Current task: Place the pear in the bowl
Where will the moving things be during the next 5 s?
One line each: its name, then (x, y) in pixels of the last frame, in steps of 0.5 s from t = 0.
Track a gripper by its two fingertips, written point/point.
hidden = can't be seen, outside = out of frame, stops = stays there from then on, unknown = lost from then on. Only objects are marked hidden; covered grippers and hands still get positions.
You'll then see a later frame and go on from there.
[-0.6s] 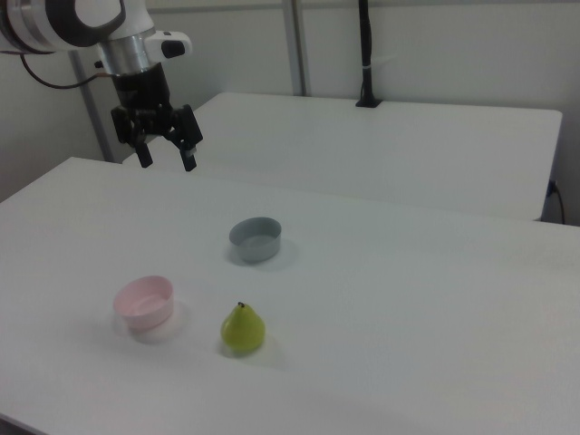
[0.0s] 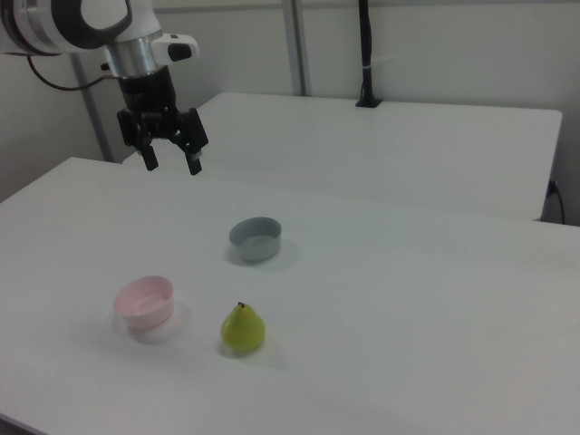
green pear: (243, 330) (243, 330) (243, 330) (243, 330) (243, 330) (242, 329) (240, 327) (228, 290) (213, 243) (180, 232) (139, 235)
gripper: (195, 173)/(156, 169) (214, 177)/(173, 174) (243, 220)/(196, 216) (254, 302)/(209, 295) (261, 325)/(218, 316) (263, 337)/(223, 327) (262, 335)/(226, 327) (252, 293)/(215, 287) (234, 251)/(197, 247) (219, 222)/(181, 219) (162, 240)/(123, 240)

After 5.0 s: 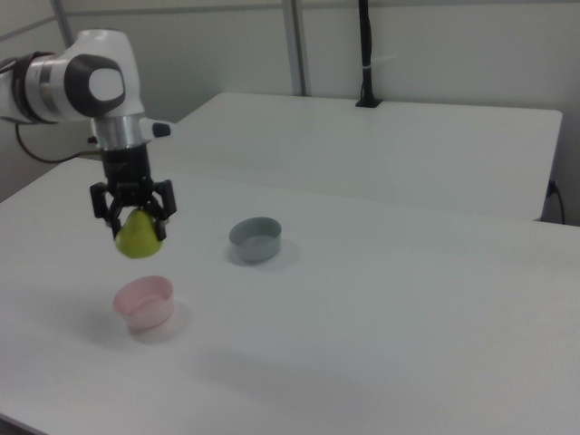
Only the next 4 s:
green pear: (139, 235) (138, 255) (138, 275) (142, 284) (147, 291) (150, 295) stops
gripper: (161, 240)/(122, 241) (151, 267)/(116, 268) (157, 282)/(123, 282) (160, 288)/(125, 288) (162, 287)/(123, 288) (162, 286)/(124, 286) (169, 253)/(131, 253) (182, 213)/(144, 212) (201, 180)/(164, 178)

